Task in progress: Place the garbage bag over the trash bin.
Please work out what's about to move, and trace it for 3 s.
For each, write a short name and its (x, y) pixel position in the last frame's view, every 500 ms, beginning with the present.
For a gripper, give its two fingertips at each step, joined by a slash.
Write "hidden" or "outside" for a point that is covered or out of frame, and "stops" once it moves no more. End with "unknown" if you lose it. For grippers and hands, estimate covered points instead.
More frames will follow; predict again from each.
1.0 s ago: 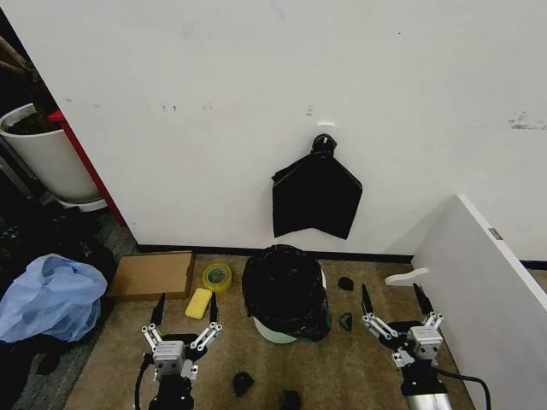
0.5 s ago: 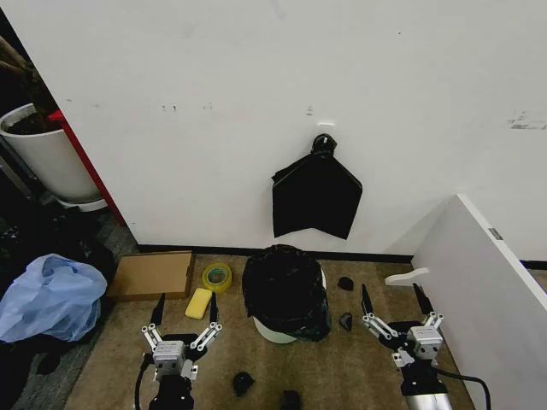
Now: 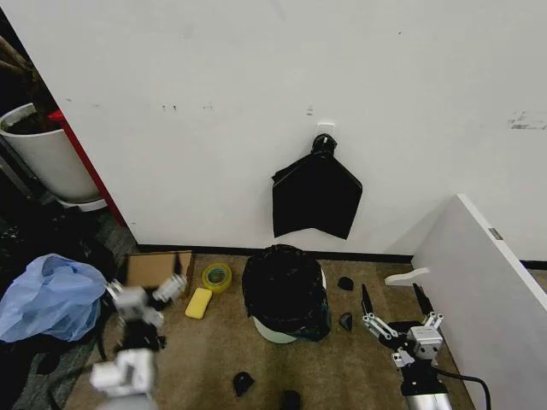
robot's left gripper: (126, 255)/(173, 251) (105, 235)/(154, 230) (117, 243)/(164, 240) (125, 246)/(171, 246) (124, 244)/(171, 244) (128, 246)/(174, 246) (129, 247)/(175, 248)

